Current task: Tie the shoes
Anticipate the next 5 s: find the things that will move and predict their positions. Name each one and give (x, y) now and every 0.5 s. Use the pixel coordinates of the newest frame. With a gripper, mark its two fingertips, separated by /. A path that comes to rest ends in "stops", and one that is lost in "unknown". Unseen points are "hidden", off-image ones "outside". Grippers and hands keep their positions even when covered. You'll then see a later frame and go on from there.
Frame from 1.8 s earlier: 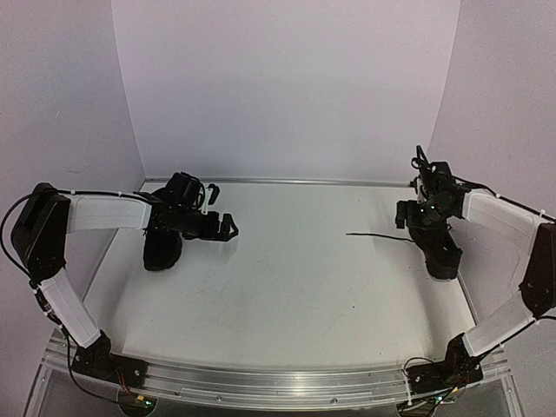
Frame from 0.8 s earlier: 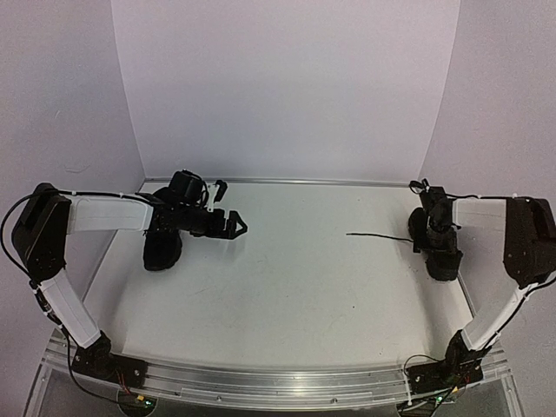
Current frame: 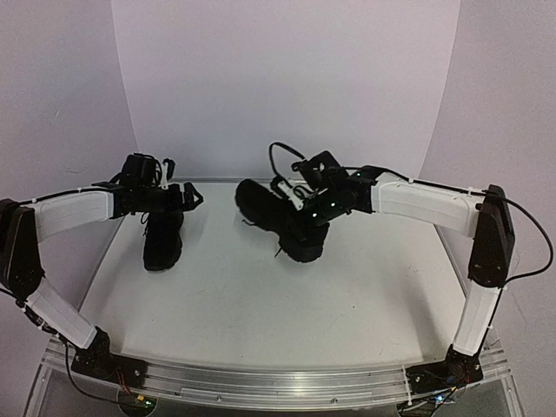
black lace-up shoe: (281, 221) (276, 262) (270, 289) (268, 287) (281, 281) (286, 280) stops
left gripper: (203, 201)/(202, 196) (217, 230)/(216, 226) (228, 268)/(230, 262) (242, 302)/(247, 293) (266, 296)/(269, 288) (270, 283)/(271, 277) (270, 307)/(268, 301) (273, 349)/(265, 343) (317, 298)/(312, 294) (364, 240)/(363, 239) (315, 258)/(319, 252)
right gripper: (295, 227)/(293, 223) (314, 259)/(311, 252) (319, 279)/(317, 270) (304, 253)/(303, 247) (308, 231)/(308, 227) (319, 281)/(318, 277) (325, 300)/(324, 295) (330, 290)/(329, 285) (353, 259)/(352, 254) (376, 227)/(376, 222) (359, 246)/(359, 242)

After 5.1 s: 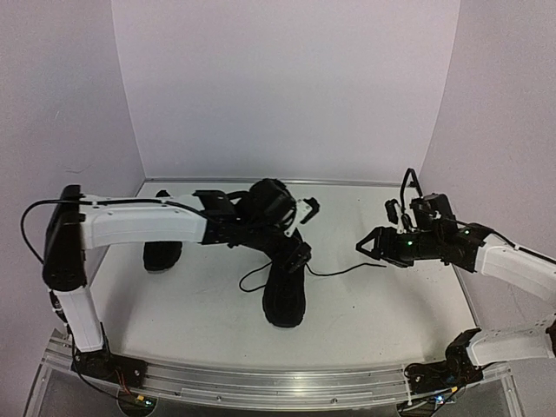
left gripper: (307, 262)/(311, 255) (243, 290)/(248, 280) (242, 260)/(244, 254) (242, 235)/(244, 230) (245, 262)/(249, 255) (222, 272)/(227, 261) (230, 284)/(234, 275) (233, 292)/(239, 282) (233, 290)/(240, 282) (230, 286)/(237, 281) (230, 286)/(234, 283)
right gripper: (356, 249)/(356, 246) (347, 253)/(347, 248) (348, 253)/(348, 249) (348, 254)/(349, 249) (347, 257)/(347, 253) (342, 255)/(342, 251) (337, 259)/(335, 255) (339, 270)/(335, 264) (346, 273)/(342, 268) (347, 281)/(343, 276) (354, 281)/(350, 276)

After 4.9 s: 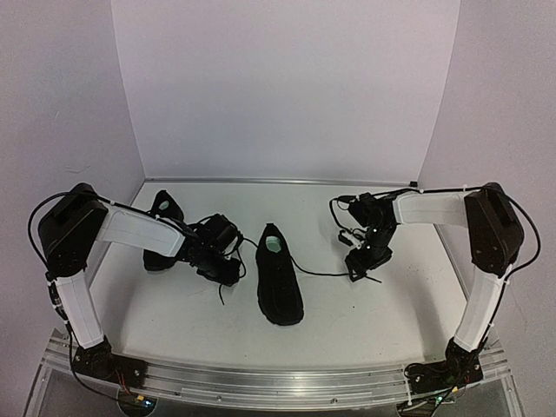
left gripper: (230, 285)/(235, 282) (228, 290)/(234, 286) (224, 291)/(228, 288) (208, 260)/(208, 259) (200, 259)/(200, 257) (218, 290)/(218, 289) (233, 292)/(233, 291) (251, 254)/(251, 252) (262, 240)/(262, 238) (266, 250)/(266, 249) (269, 259)/(269, 258)
right gripper: (353, 281)/(349, 275) (357, 281)/(354, 277) (361, 281)/(358, 278) (359, 233)/(358, 231) (305, 191)/(305, 189) (220, 212)/(220, 209) (226, 216)/(226, 212) (268, 236)/(268, 231) (287, 259)/(286, 250) (284, 268)/(283, 257) (281, 273)/(281, 262)

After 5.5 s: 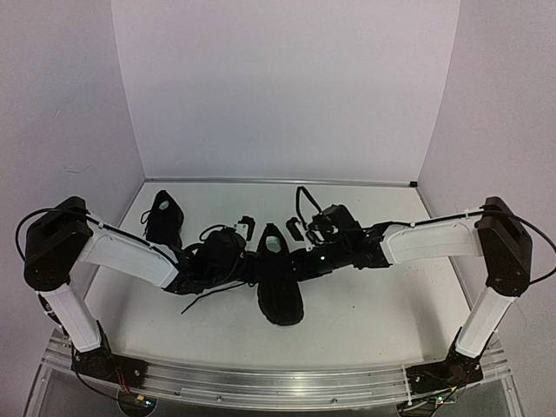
left gripper: (272, 265)/(272, 263) (272, 264)/(272, 263) (272, 264)/(272, 262) (274, 262)/(274, 261) (274, 262)/(274, 261) (274, 262)/(274, 261) (274, 262)/(274, 260) (274, 262)/(274, 259) (262, 253)/(262, 249) (234, 282)/(238, 273) (222, 306)/(227, 298)
right gripper: (281, 276)/(281, 266) (279, 280)/(278, 271) (277, 283)/(275, 274) (273, 281)/(271, 273) (273, 276)/(271, 269) (268, 279)/(267, 272) (268, 281)/(266, 275) (268, 283)/(267, 279) (272, 278)/(271, 276) (282, 270)/(282, 269) (288, 268)/(288, 266)

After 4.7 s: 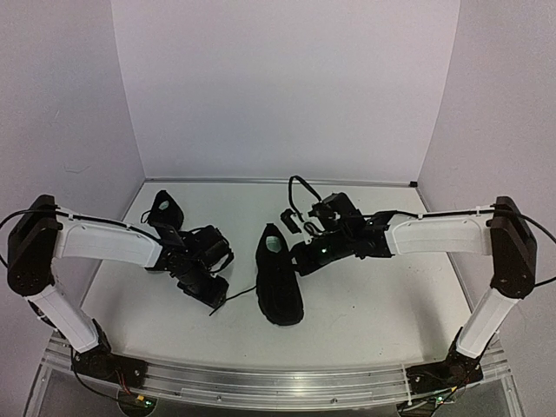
left gripper: (220, 307)/(227, 295) (224, 305)/(228, 300) (214, 274)/(215, 272) (193, 247)/(193, 246) (171, 232)/(171, 230) (168, 241)/(168, 239) (167, 244)/(167, 242) (208, 261)/(208, 259) (253, 257)/(253, 255) (248, 254)/(248, 253) (193, 231)/(193, 229)
right gripper: (288, 268)/(288, 266) (289, 268)/(289, 266) (312, 265)/(312, 263) (347, 254)/(347, 252) (385, 241)/(385, 238) (401, 259)/(401, 257) (404, 265)/(404, 263) (354, 282)/(354, 280) (294, 285)/(294, 283) (308, 287)/(308, 285) (404, 248)/(404, 245)

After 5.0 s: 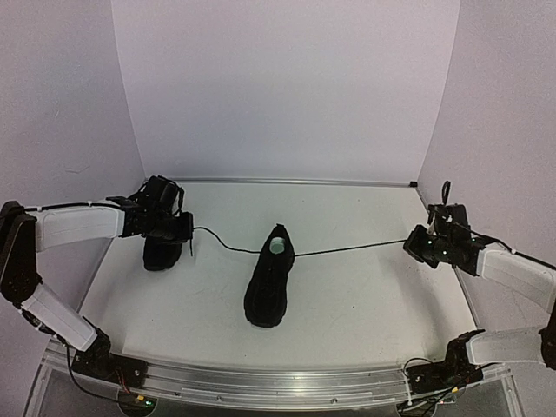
left gripper: (193, 229)/(193, 228) (187, 251)/(187, 249) (182, 273)/(182, 271) (184, 253)/(190, 245) (195, 223)/(202, 214) (225, 253)/(231, 246) (249, 276)/(253, 270) (251, 273)/(255, 267) (254, 266)/(255, 264) (258, 249)/(258, 247) (275, 246)/(275, 245)
right gripper: (404, 247)/(404, 244) (400, 265)/(398, 261) (396, 283)/(392, 279) (402, 267)/(386, 255) (405, 238)/(386, 223) (398, 239)/(380, 224) (388, 249)/(373, 233) (385, 249)/(372, 234) (385, 250)/(372, 234) (384, 253)/(370, 238) (377, 270)/(361, 260)

